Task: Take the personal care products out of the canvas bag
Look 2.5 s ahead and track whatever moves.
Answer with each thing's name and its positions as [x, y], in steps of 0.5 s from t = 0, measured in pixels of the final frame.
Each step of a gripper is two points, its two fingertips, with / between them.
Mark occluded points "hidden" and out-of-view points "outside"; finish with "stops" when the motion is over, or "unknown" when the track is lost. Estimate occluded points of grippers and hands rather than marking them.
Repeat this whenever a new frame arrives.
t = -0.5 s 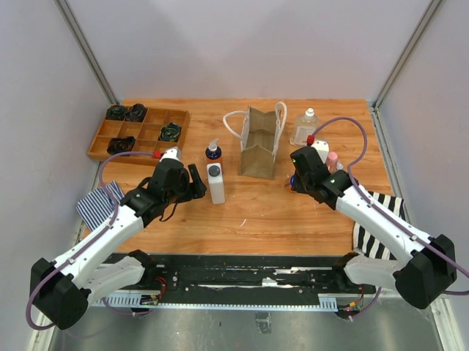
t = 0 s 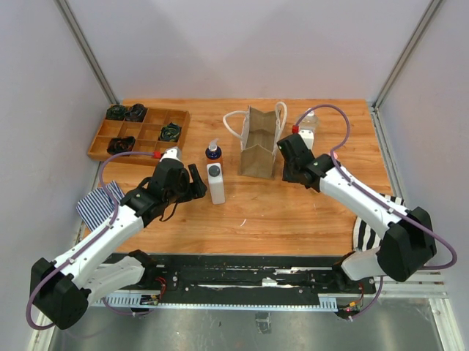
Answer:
robot's left gripper: [187, 191]/[206, 187] [187, 191]/[206, 187] [186, 191]/[205, 187] [184, 191]/[204, 186] [180, 139]/[207, 134] [168, 105]/[198, 101]
robot's right gripper: [289, 174]/[295, 175] [287, 173]/[294, 174] [291, 173]/[297, 173] [283, 167]/[311, 166] [294, 130]/[322, 126] [298, 121]/[327, 116]

